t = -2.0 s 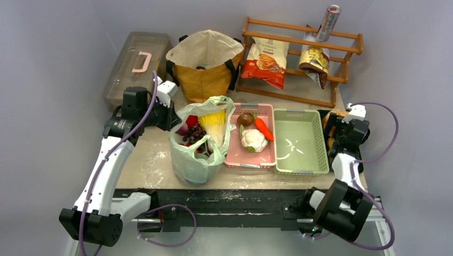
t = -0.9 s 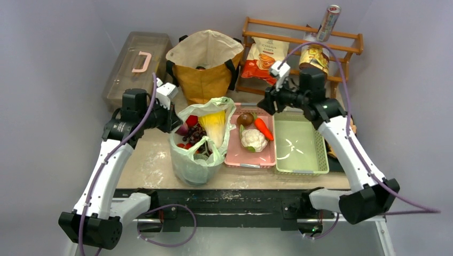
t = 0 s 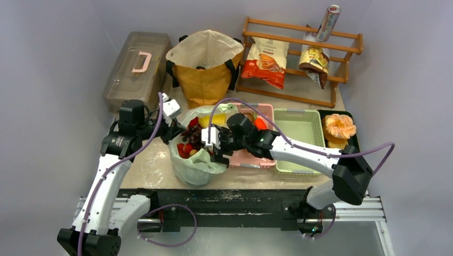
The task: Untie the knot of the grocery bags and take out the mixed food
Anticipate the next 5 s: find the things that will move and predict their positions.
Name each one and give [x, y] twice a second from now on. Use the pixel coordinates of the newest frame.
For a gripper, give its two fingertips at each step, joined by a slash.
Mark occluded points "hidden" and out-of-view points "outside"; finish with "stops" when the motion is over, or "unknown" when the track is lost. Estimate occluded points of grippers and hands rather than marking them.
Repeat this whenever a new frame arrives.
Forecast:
yellow and white napa cabbage: [214, 129] [214, 131] [214, 132] [213, 132] [210, 132] [210, 132] [212, 133] [211, 137] stops
robot's right gripper: [210, 159]/[210, 140] [206, 127]/[211, 117] [210, 135]/[223, 125] [206, 135]/[221, 127] [209, 130]/[209, 129] [207, 124]/[207, 124] [199, 160]/[206, 143] [195, 156]/[201, 139] [196, 144]/[203, 133] [194, 145]/[198, 139] [191, 133]/[191, 133]

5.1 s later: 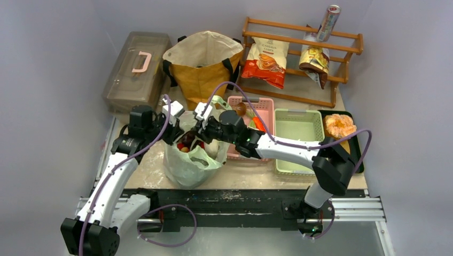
light green plastic bag: [195, 146] [196, 146] [196, 145] [197, 144] [197, 144] [197, 144] [197, 143] [197, 142] [196, 142] [196, 144] [195, 132]
green melon: [198, 160] [199, 142] [209, 127] [232, 107] [250, 98] [273, 111] [292, 123] [301, 127] stops
yellow and white napa cabbage: [210, 139] [212, 138] [212, 136] [211, 135] [211, 135] [211, 135] [211, 135] [210, 134] [210, 134] [210, 134] [209, 126]
robot's left gripper: [184, 131]/[184, 131] [183, 130]/[183, 130] [183, 129]/[183, 129] [183, 129]/[183, 129] [182, 128]/[182, 128] [182, 128]/[182, 128] [183, 128]/[183, 128] [185, 126]/[185, 126] [187, 122]/[187, 122] [184, 125]/[184, 125] [187, 94]/[187, 94]
robot's right gripper: [191, 130]/[191, 130] [196, 119]/[196, 119] [204, 94]/[204, 94] [228, 63]/[228, 63] [255, 65]/[255, 65] [285, 76]/[285, 76] [299, 102]/[299, 102] [262, 85]/[274, 75] [203, 135]/[206, 125] [193, 149]/[195, 132] [178, 151]/[181, 133]

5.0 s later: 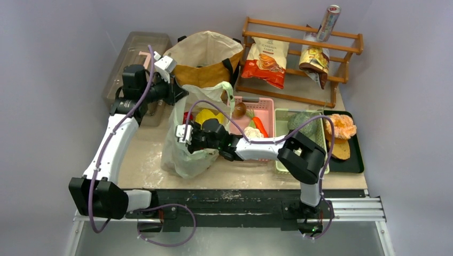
light green plastic bag: [195, 132] [190, 137] stops
bunch of purple grapes: [191, 139] [187, 141] [190, 136] [190, 136] [187, 136] [185, 135] [186, 137] [190, 139] [191, 134] [193, 122] [219, 99]
yellow and white napa cabbage: [209, 125] [207, 130] [208, 132] stops
robot's left gripper: [188, 92]/[188, 92] [189, 108]/[189, 108] [187, 118]/[187, 118] [185, 117]/[185, 117] [182, 121]/[182, 121] stops
robot's right gripper: [176, 150]/[179, 131] [177, 141]/[182, 124] [185, 132]/[192, 118] [188, 144]/[194, 127] [191, 157]/[193, 139] [191, 158]/[193, 141] [188, 147]/[193, 131] [187, 137]/[187, 137] [187, 127]/[187, 127] [194, 115]/[194, 115] [220, 90]/[220, 90]

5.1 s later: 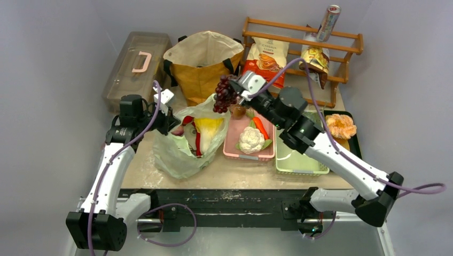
bunch of purple grapes: [224, 94] [275, 100] [295, 137] [293, 150] [292, 151] [292, 151] hidden hidden [292, 151] stops
yellow and white napa cabbage: [207, 134] [207, 134] [207, 134] [207, 134] [206, 133] [204, 133] [203, 134] [202, 134] [200, 133] [197, 129] [196, 125]
robot's left gripper: [180, 121]/[180, 121] [180, 121]/[180, 121] [180, 120]/[180, 120] [180, 119]/[180, 119] [183, 119]/[183, 119] [183, 121]/[183, 121] [185, 122]/[185, 122] [185, 121]/[185, 121] [185, 121]/[185, 121] [171, 112]/[179, 118] [174, 134]/[179, 147]
robot's right gripper: [229, 79]/[229, 79] [289, 81]/[289, 81] [301, 129]/[301, 129] [280, 125]/[291, 117] [210, 125]/[216, 112] [209, 142]/[204, 123] [213, 143]/[195, 134] [218, 145]/[199, 139] [209, 142]/[200, 139] [201, 135]/[191, 129] [197, 135]/[189, 126]

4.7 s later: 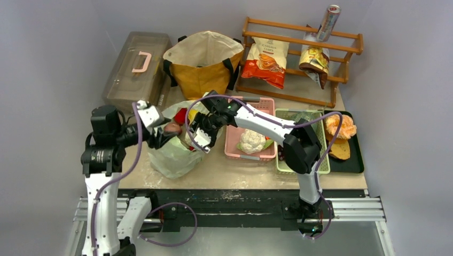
light green plastic bag: [181, 139] [182, 136] [184, 131] [184, 126] [183, 129] [182, 131] [181, 132] [180, 132] [184, 133] stops
yellow and white napa cabbage: [195, 127] [196, 123] [197, 115] [197, 107] [196, 109] [194, 111] [193, 112] [193, 112] [192, 113] [189, 116] [185, 110]
robot's left gripper: [172, 121]/[177, 131] [176, 137]/[178, 145] [174, 150]/[174, 150] [171, 135]/[175, 144] [178, 108]/[183, 130] [184, 103]/[184, 127] [186, 104]/[184, 127] [187, 109]/[186, 124] [183, 111]/[183, 125] [177, 115]/[178, 131] [173, 107]/[177, 124]
robot's right gripper: [200, 136]/[191, 128] [195, 135]/[187, 125] [194, 124]/[190, 112] [193, 117]/[191, 104] [192, 120]/[190, 107] [190, 123]/[187, 110] [189, 124]/[186, 111] [189, 124]/[186, 110] [190, 126]/[186, 104] [190, 128]/[186, 104] [181, 118]/[179, 106]

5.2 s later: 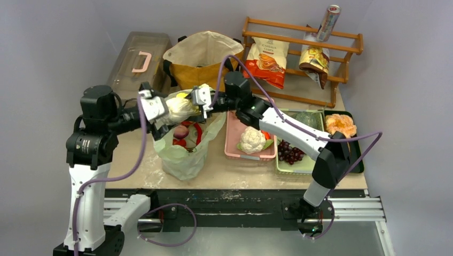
yellow and white napa cabbage: [183, 107] [222, 101] [261, 105] [247, 121] [241, 128] [238, 129] [236, 127] [238, 124] [238, 124] [233, 123] [232, 123]
robot's left gripper: [168, 97]/[179, 122] [151, 71]/[172, 87] [159, 88]/[177, 98] [156, 95]/[174, 106] [154, 101]/[174, 111] [159, 123]/[174, 128] [171, 138]/[171, 138] [170, 147]/[170, 147] [171, 147]/[171, 147] [171, 145]/[171, 145] [171, 143]/[171, 143]
robot's right gripper: [182, 117]/[180, 103] [218, 109]/[222, 93] [251, 109]/[260, 103] [238, 121]/[247, 121] [237, 114]/[253, 113] [209, 110]/[212, 101] [191, 150]/[189, 136] [188, 156]/[187, 139] [182, 149]/[182, 133] [182, 154]/[182, 141] [180, 151]/[180, 145]

